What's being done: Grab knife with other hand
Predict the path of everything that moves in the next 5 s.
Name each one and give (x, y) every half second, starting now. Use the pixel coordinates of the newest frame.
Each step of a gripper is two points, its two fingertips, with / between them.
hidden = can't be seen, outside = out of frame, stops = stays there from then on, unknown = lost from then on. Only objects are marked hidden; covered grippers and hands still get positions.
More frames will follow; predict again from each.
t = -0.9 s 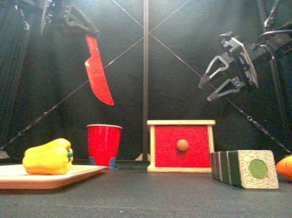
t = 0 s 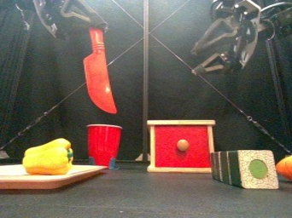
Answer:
red plastic knife: (99, 73) (109, 60) (118, 47) (117, 44) (116, 44) (116, 45) (116, 45) (115, 46) (115, 47) (116, 46) (118, 45)
left gripper: (106, 27)/(104, 30) (109, 15)/(107, 19) (111, 4)/(109, 8) (109, 1)/(107, 4) (109, 1)/(108, 5) (109, 2)/(107, 5) (109, 2)/(107, 6) (109, 3)/(107, 7) (109, 4)/(107, 8) (110, 3)/(108, 7) (112, 3)/(110, 7)
right gripper: (192, 53)/(193, 72) (165, 45)/(167, 65) (141, 41)/(145, 61) (138, 48)/(143, 67) (139, 44)/(149, 70) (150, 54)/(162, 75) (160, 65)/(174, 80) (159, 61)/(168, 81) (153, 51)/(154, 73) (146, 54)/(147, 75) (130, 56)/(134, 77)

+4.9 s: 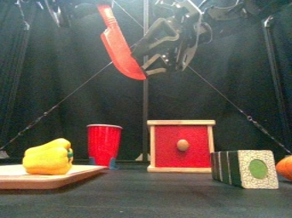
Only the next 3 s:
red plastic knife: (118, 45) (119, 46) (120, 46) (123, 43) (136, 37) (142, 39) (139, 37)
left gripper: (111, 3)/(109, 6) (113, 4)/(111, 8) (113, 4)/(111, 8) (112, 2)/(111, 6) (111, 1)/(110, 5) (112, 11)/(109, 16) (113, 21)/(109, 25)
right gripper: (132, 55)/(136, 76) (122, 61)/(126, 80) (119, 65)/(122, 82) (127, 67)/(127, 76) (150, 59)/(148, 61) (166, 55)/(164, 57) (164, 51)/(162, 52)

